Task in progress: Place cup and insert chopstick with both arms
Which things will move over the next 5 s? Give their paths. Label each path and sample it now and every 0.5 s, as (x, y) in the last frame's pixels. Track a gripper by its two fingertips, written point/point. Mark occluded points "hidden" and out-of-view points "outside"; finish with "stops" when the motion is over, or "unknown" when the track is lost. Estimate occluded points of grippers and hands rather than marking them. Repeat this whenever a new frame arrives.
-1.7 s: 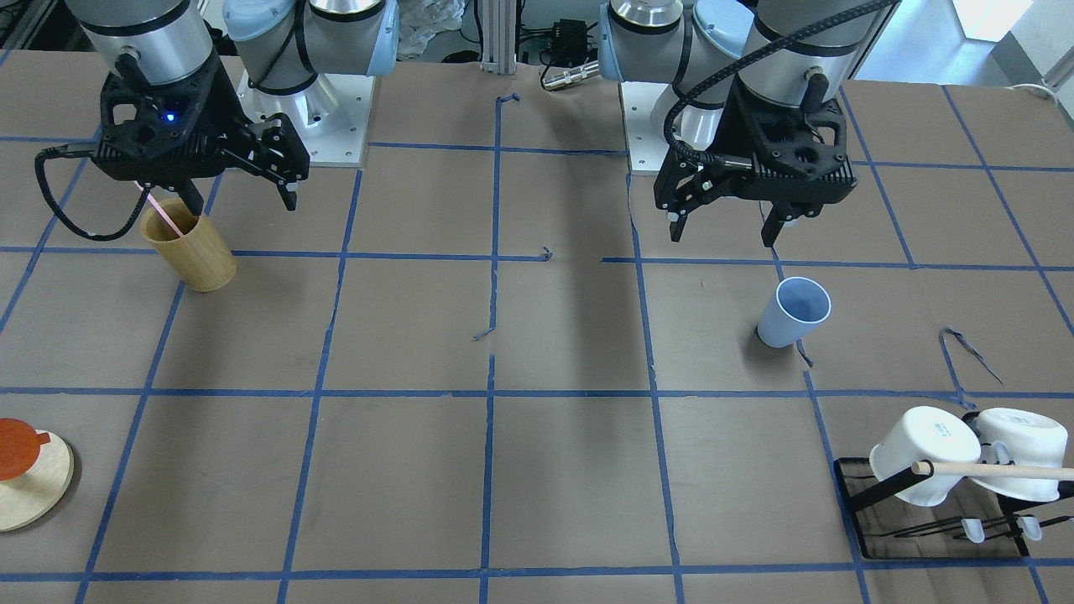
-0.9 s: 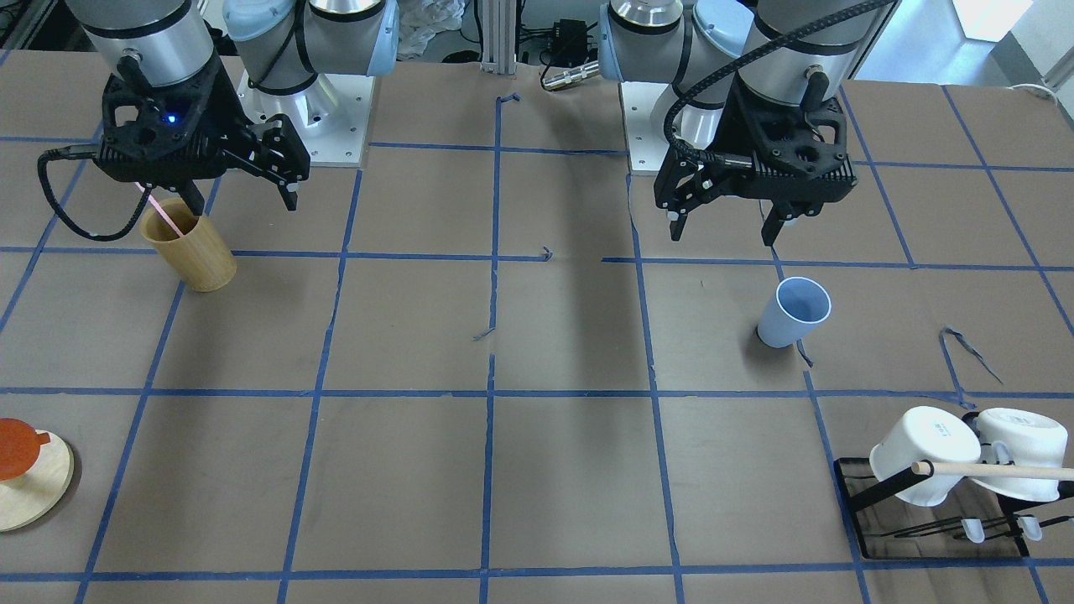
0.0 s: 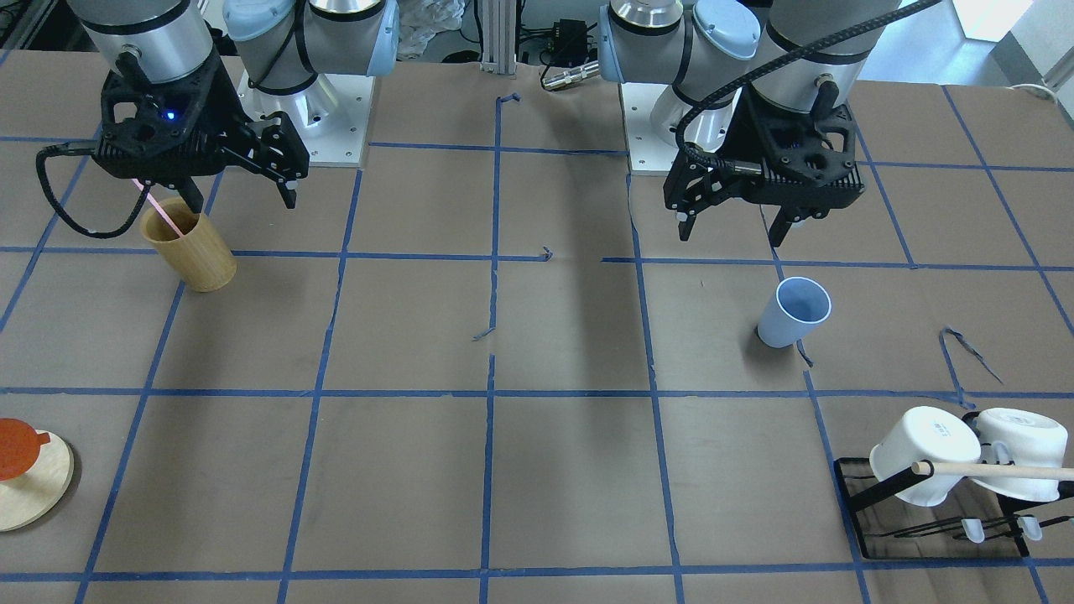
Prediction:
light blue cup: (792, 312) (792, 312) (792, 312) (792, 312) (792, 312) (792, 312) (791, 309) (788, 302) (712, 293) (618, 284) (539, 297)
pink chopstick: (169, 221) (169, 221) (169, 221) (169, 221) (169, 221) (169, 221) (169, 220) (169, 219) (157, 220) (141, 221) (135, 208)
bamboo holder cup: (188, 245) (188, 245) (188, 245) (188, 245) (188, 245) (188, 245) (188, 245) (188, 245) (169, 252) (146, 260) (146, 260)
robot's left gripper: (768, 241)/(686, 236) (774, 238)/(692, 233) (805, 246)/(724, 238) (906, 277)/(837, 263) (878, 293)/(821, 285) (856, 296)/(808, 292) (831, 297)/(798, 294) (814, 295)/(811, 295) (767, 275)/(764, 275) (644, 272)/(641, 272) (562, 293)/(558, 293)
robot's right gripper: (290, 204)/(205, 208) (290, 206)/(206, 209) (289, 208)/(205, 211) (278, 205)/(195, 205) (189, 193)/(107, 184) (168, 168)/(95, 167) (165, 157)/(103, 157) (154, 157)/(113, 156) (141, 160)/(128, 160) (132, 156)/(124, 155) (126, 140)/(119, 139)

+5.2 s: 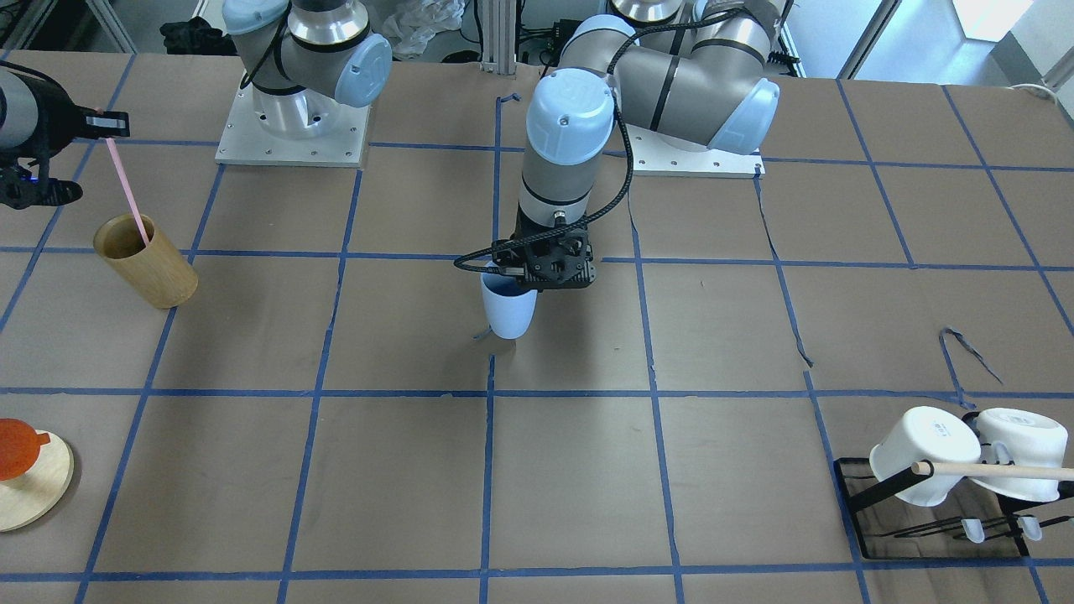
pink chopstick: (133, 203) (136, 183) (140, 162) (195, 160) (272, 166) (369, 183) (451, 200) (478, 218) (484, 232) (482, 242) (476, 251)
robot's left gripper: (539, 286)/(536, 286) (523, 279)/(520, 279) (518, 279)/(513, 279) (537, 282)/(503, 281) (626, 282)/(563, 279) (769, 246)/(692, 244) (784, 239)/(707, 241) stops
robot's right gripper: (118, 128)/(111, 128) (96, 94)/(89, 93) (115, 80)/(108, 79) (190, 93)/(184, 91) (279, 105)/(274, 103) (380, 118)/(376, 115) (462, 150)/(459, 145) (487, 165)/(484, 160) (492, 176)/(488, 171) (492, 188)/(488, 182) (495, 202)/(483, 183)

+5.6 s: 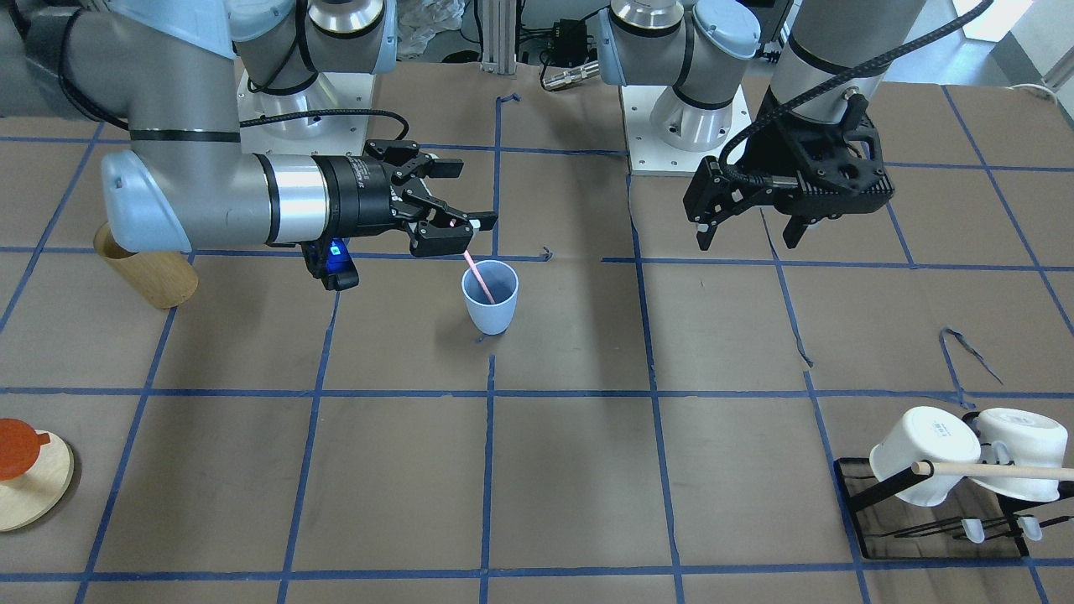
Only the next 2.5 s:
robot's right gripper: (490, 218)/(459, 170) (424, 218)/(384, 173) (333, 220)/(270, 195) (286, 252)/(210, 243) (280, 237)/(199, 233) (287, 237)/(200, 232)

